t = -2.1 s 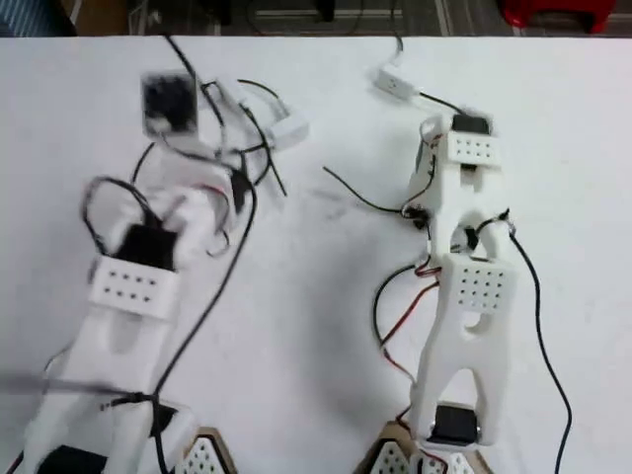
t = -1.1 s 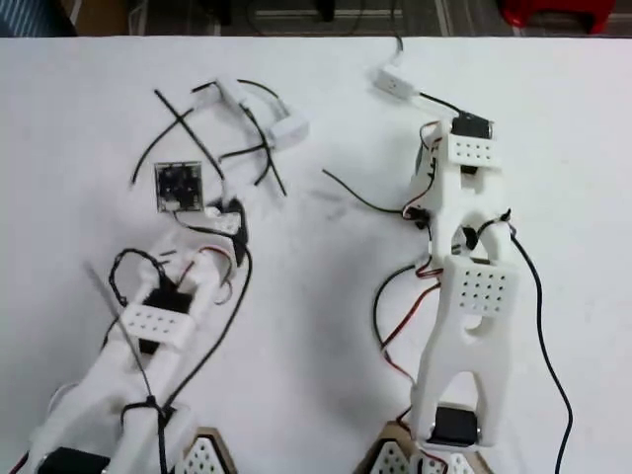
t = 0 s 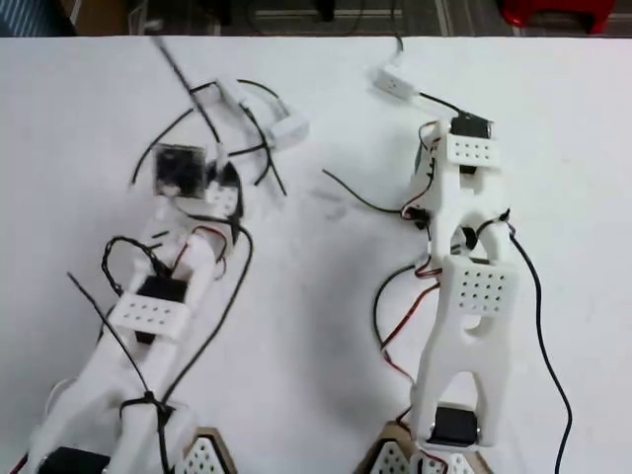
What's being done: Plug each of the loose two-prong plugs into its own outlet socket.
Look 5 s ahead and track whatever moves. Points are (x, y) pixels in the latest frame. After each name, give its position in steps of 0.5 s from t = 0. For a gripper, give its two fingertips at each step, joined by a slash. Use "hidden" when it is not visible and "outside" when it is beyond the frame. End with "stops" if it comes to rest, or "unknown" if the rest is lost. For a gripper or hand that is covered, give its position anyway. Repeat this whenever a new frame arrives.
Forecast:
white two-prong plug with black cord: (222, 157) (146, 134) (129, 163) (59, 189) hidden hidden hidden hidden hidden hidden hidden
white outlet socket with black cord: (234, 207) (234, 207) (234, 207) (234, 207) (234, 207) (234, 207) (228, 213) (200, 239) (172, 266) (167, 274) (167, 274)
left gripper: (215, 163)/(229, 162) (144, 139)/(157, 134) (122, 167)/(137, 165) (54, 195)/(71, 188) (0, 261)/(0, 255) (0, 274)/(1, 268) (0, 285)/(2, 280) (0, 286)/(3, 281) (0, 288)/(4, 283) (10, 266)/(19, 260) (29, 227)/(38, 219)
right gripper: (421, 194)/(436, 196) (421, 194)/(436, 196) (421, 194)/(436, 196) (395, 185)/(413, 186) (266, 196)/(291, 190) (241, 200)/(267, 204) (216, 209)/(241, 221) (187, 233)/(214, 246) (159, 257)/(186, 271) (220, 224)/(246, 236) (316, 203)/(338, 213)

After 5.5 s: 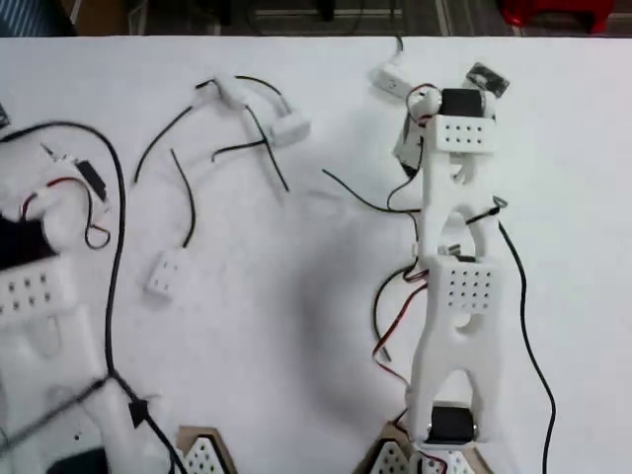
left gripper: (47, 188)/(57, 179) (126, 209)/(134, 198) (145, 217)/(153, 206) (169, 196)/(177, 186) (201, 166)/(209, 158) (212, 166)/(218, 157) (212, 168)/(216, 158) (209, 169)/(213, 160) (204, 169)/(208, 159) (205, 171)/(209, 162) (206, 174)/(209, 165)
right gripper: (412, 182)/(430, 190) (385, 196)/(403, 202) (379, 199)/(397, 204) (376, 193)/(393, 199) (361, 185)/(379, 189) (305, 179)/(321, 179) (275, 185)/(291, 182) (263, 193)/(279, 188) (256, 183)/(271, 178) (275, 166)/(290, 162) (280, 166)/(295, 161)

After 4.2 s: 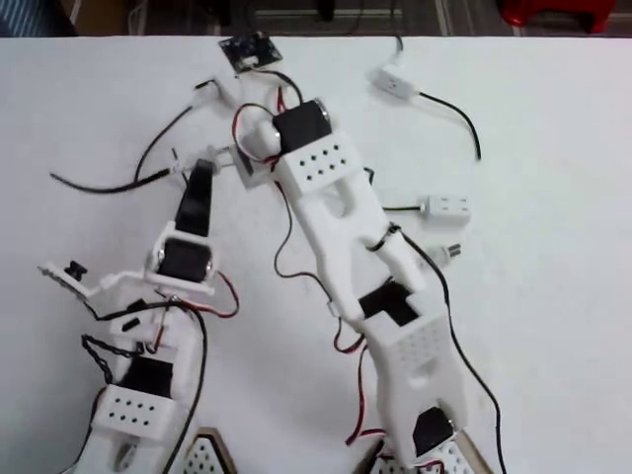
white two-prong plug with black cord: (200, 161) (206, 168) (202, 167) (214, 184) (254, 232) (263, 223) (271, 214) (276, 208) (276, 208) (276, 208) hidden
left gripper: (201, 168)/(205, 159) (207, 174)/(211, 165) (203, 173)/(207, 164) (210, 177)/(215, 168) (238, 192)/(247, 180) (229, 190)/(244, 182) (219, 189)/(242, 184) (229, 190)/(257, 191) (256, 196)/(289, 203) (266, 198)/(294, 206) (273, 194)/(287, 199)
right gripper: (254, 175)/(269, 170) (288, 161)/(304, 158) (265, 173)/(279, 167) (247, 180)/(261, 172) (260, 167)/(275, 160) (314, 176)/(330, 173) (368, 186)/(385, 186) (406, 195)/(422, 197) (413, 199)/(430, 201) stops

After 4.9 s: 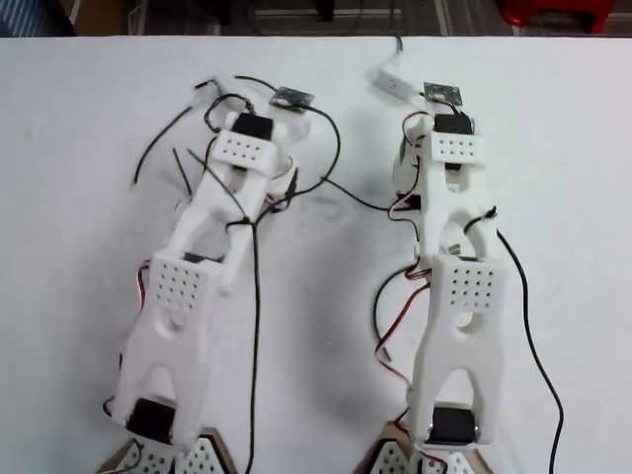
white two-prong plug with black cord: hidden hidden hidden (291, 163) (285, 166) (314, 188) (320, 191) hidden hidden hidden hidden
left gripper: (272, 197)/(285, 201) (281, 183)/(294, 190) (298, 176)/(311, 184) (290, 168)/(306, 173) (277, 164)/(298, 168) (308, 178)/(329, 188) (315, 180)/(333, 192) (309, 178)/(327, 191) stops
right gripper: (413, 199)/(430, 201) (413, 199)/(430, 201) (413, 199)/(430, 201) (413, 199)/(430, 201) (414, 185)/(430, 187) (427, 144)/(445, 143) (349, 172)/(366, 167) (288, 207)/(303, 198) (288, 209)/(303, 199) (294, 205)/(308, 195) (300, 200)/(314, 191)

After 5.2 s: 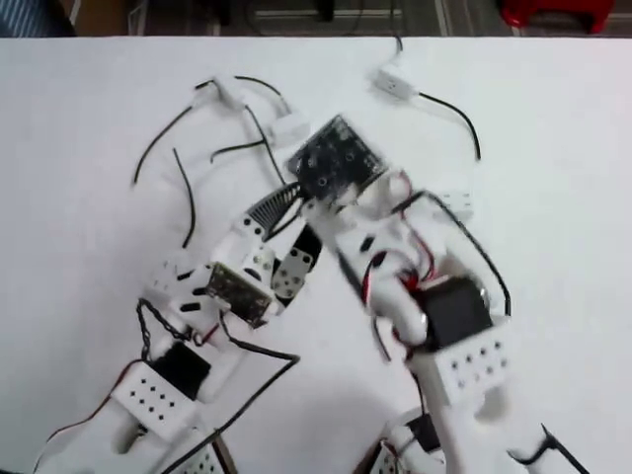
white two-prong plug with black cord: hidden (295, 167) (294, 176) (295, 170) hidden hidden (269, 161) hidden hidden hidden (127, 275)
left gripper: (305, 181)/(325, 193) (285, 166)/(304, 172) (285, 171)/(305, 178) (286, 166)/(305, 172) (286, 166)/(305, 172) (287, 167)/(306, 173) (261, 156)/(278, 161) (210, 164)/(224, 165) (168, 215)/(176, 207) (143, 255)/(151, 242) (130, 280)/(139, 266)
right gripper: (309, 199)/(323, 191) (362, 137)/(377, 131) (303, 157)/(317, 148) (364, 120)/(379, 114) (266, 180)/(279, 171) (316, 177)/(330, 169) (391, 203)/(406, 197) (403, 270)/(419, 266) (392, 302)/(408, 298) (386, 310)/(402, 306) (385, 310)/(401, 306)

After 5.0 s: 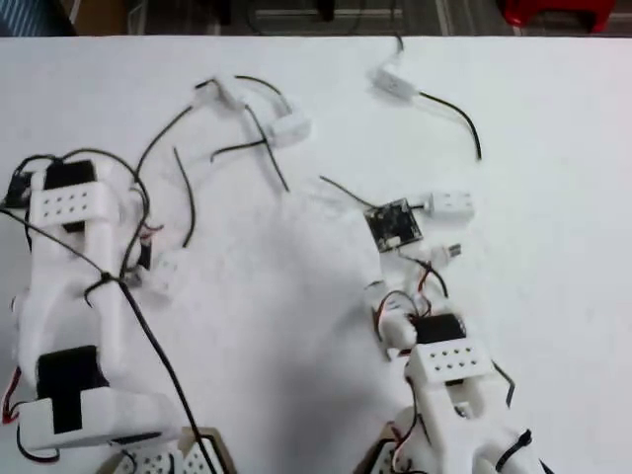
white two-prong plug with black cord: (126, 276) (130, 278) (133, 279) (139, 283) (143, 283) (148, 281) (156, 275) (163, 277) (174, 290) (180, 291) (203, 221)
white outlet socket with black cord: (167, 274) (166, 274) (165, 274) (167, 276) (172, 278) (176, 276) (176, 276) (176, 277) (178, 279) (185, 274) (203, 198)
left gripper: (129, 281)/(138, 268) (133, 282)/(142, 269) (136, 283)/(146, 270) (141, 288)/(152, 275) (143, 288)/(156, 275) (160, 283)/(191, 257) (157, 283)/(187, 264) (158, 286)/(182, 277) (166, 292)/(186, 290) (170, 289)/(189, 288) (191, 215)/(209, 216)

